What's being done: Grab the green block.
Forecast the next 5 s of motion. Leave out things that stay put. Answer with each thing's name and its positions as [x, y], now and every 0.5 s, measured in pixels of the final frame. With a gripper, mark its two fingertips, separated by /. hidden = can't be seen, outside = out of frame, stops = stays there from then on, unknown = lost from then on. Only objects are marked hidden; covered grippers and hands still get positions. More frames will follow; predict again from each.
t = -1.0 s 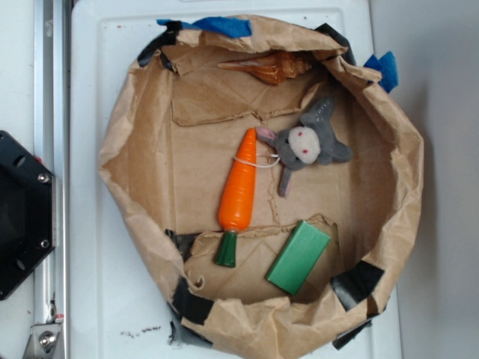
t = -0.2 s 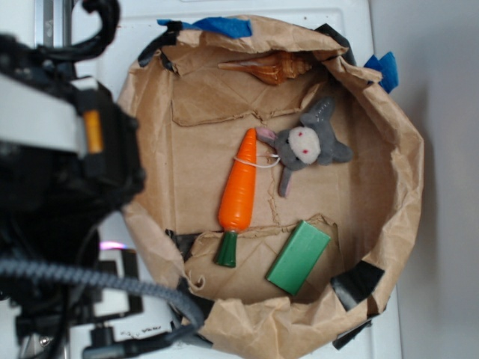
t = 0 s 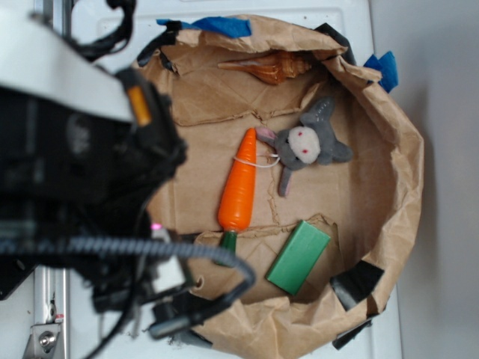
green block: [298, 257] [298, 257] [298, 257] [298, 257] [298, 257] hidden [298, 257] [296, 255] [284, 245] [278, 234] [277, 233]
orange toy carrot: [238, 196] [238, 196] [238, 196] [238, 196] [234, 196] [227, 195] hidden [208, 191] [207, 193] [200, 189] [188, 183]
gray plush donkey: [307, 145] [307, 145] [307, 145] [307, 145] [304, 145] [292, 146] [263, 151] [261, 152] [260, 153] hidden [241, 144]
robot's right gripper: [129, 135]/[164, 245] [135, 128]/[181, 233] [179, 115]/[218, 194] [219, 144]/[254, 206] [264, 189]/[311, 245] [267, 225]/[318, 272] [269, 232]/[317, 278] [266, 221]/[315, 262] [265, 219]/[303, 250] [248, 207]/[288, 242] [244, 206]/[290, 247]

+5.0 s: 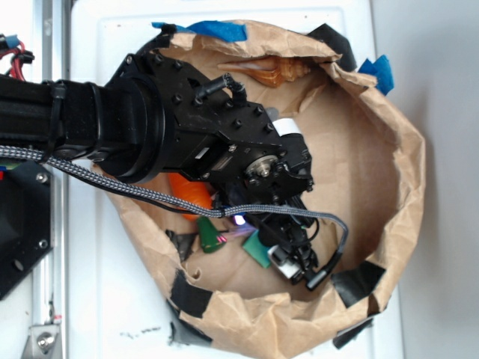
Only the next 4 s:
green block: [277, 233] [277, 233] [277, 233] [277, 233] [277, 233] [273, 232] [254, 227] [235, 223] [190, 212]
orange toy carrot: [188, 183] [190, 181] [190, 182] [190, 183] [190, 183] [203, 180] [187, 180] [172, 180] [155, 179]
robot's right gripper: [244, 206]/[290, 247] [245, 214]/[290, 254] [251, 208]/[296, 249] [253, 204]/[299, 243] [253, 204]/[299, 243] [265, 198]/[311, 237] [270, 204]/[307, 234] [265, 204]/[300, 235] [207, 177]/[239, 223]

